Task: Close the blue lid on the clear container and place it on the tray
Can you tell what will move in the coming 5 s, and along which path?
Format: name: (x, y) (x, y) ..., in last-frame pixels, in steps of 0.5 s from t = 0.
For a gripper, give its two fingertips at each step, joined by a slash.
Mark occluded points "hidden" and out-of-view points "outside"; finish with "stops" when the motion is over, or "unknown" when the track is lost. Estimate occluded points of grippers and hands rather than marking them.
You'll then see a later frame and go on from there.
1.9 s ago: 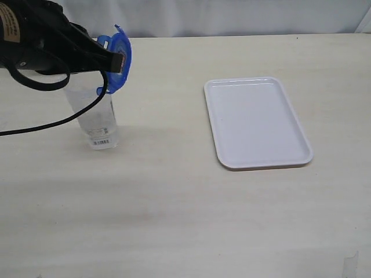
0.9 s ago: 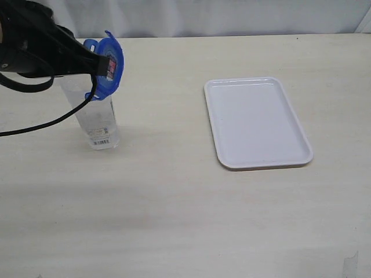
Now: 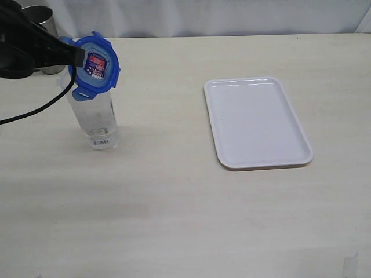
blue lid: (94, 65) (93, 65) (86, 64) (90, 80) (162, 179) (179, 191) (179, 191) (179, 191) (179, 191) (180, 191) (182, 190)
left gripper: (78, 57)/(72, 56) (76, 56)/(70, 55) (65, 52)/(58, 52) (65, 57)/(55, 59) (71, 56)/(59, 58) (96, 98)/(86, 78) (117, 128)/(108, 121) (139, 157)/(130, 164) (160, 182)/(150, 200) (174, 186)/(161, 206) (178, 184)/(165, 204)

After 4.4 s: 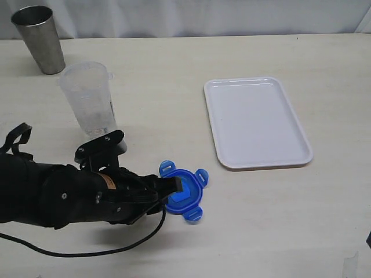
blue lid: (179, 191) (182, 190) (185, 190) (185, 189) (185, 189) (186, 198) (187, 196) (181, 143) (166, 20) (71, 1) (74, 11)
left gripper: (173, 186)/(161, 206) (177, 185)/(165, 205) (182, 183)/(169, 203) (180, 182)/(166, 202) (180, 184)/(166, 204) (178, 185)/(164, 201) (179, 185)/(169, 190) (168, 138)/(164, 132) (149, 14)/(145, 8) outside outside

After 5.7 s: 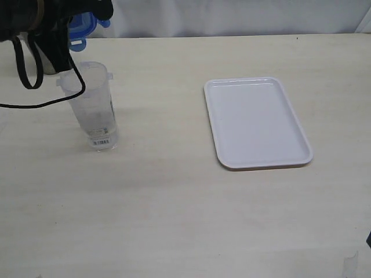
blue lid: (78, 24) (77, 38) (71, 33) (72, 35) (72, 38) (74, 38) (74, 41) (76, 39) (75, 42) (76, 45) (78, 47)
left gripper: (67, 20)/(63, 16) (66, 34)/(61, 30) (59, 29)/(55, 25) (60, 31)/(56, 27) (61, 34)/(57, 30) (63, 35)/(59, 31) (63, 38)/(59, 34) (66, 38)/(61, 34) (64, 41)/(60, 37) (66, 44)/(62, 40) (67, 47)/(63, 43)

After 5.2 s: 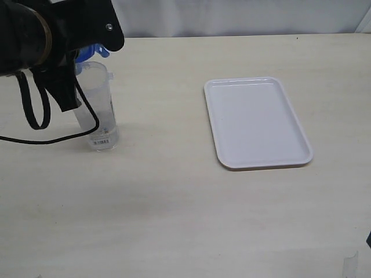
blue lid: (78, 48) (82, 53) (86, 61) (88, 67) (88, 69) (87, 66) (87, 66) (87, 68) (88, 69) (87, 70) (85, 71)
left gripper: (68, 49)/(64, 45) (71, 55)/(67, 51) (75, 65)/(71, 60) (77, 73)/(73, 67) (77, 76)/(73, 70) (75, 71)/(72, 66) (75, 71)/(71, 65) (75, 73)/(72, 67) (76, 75)/(72, 69) (75, 76)/(71, 70) (73, 77)/(70, 71)

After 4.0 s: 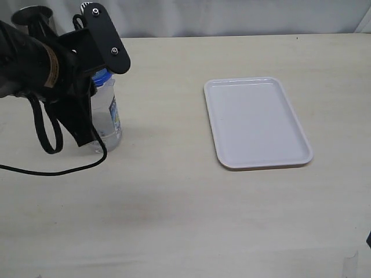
left gripper: (76, 75)/(72, 69) (75, 76)/(71, 70) (73, 77)/(70, 71) (72, 78)/(69, 72) (73, 78)/(69, 71) (79, 88)/(66, 65) (77, 99)/(55, 58) (68, 107)/(41, 52) outside outside (27, 47)/(23, 39)

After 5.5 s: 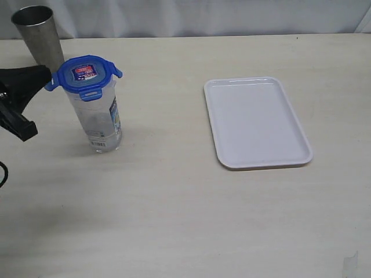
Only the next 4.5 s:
left gripper: (51, 76)/(48, 69) (52, 88)/(49, 81) (52, 100)/(50, 93) (52, 102)/(50, 94) (54, 102)/(51, 94) (55, 103)/(53, 95) (54, 100)/(51, 92) (51, 97)/(49, 88) stops
right gripper: outside outside (210, 36)/(214, 28) (179, 49)/(182, 42) (136, 69)/(139, 63) (125, 61)/(128, 55) (124, 62)/(126, 56) (122, 67)/(124, 61) (120, 69)/(122, 63) (119, 68)/(122, 62)

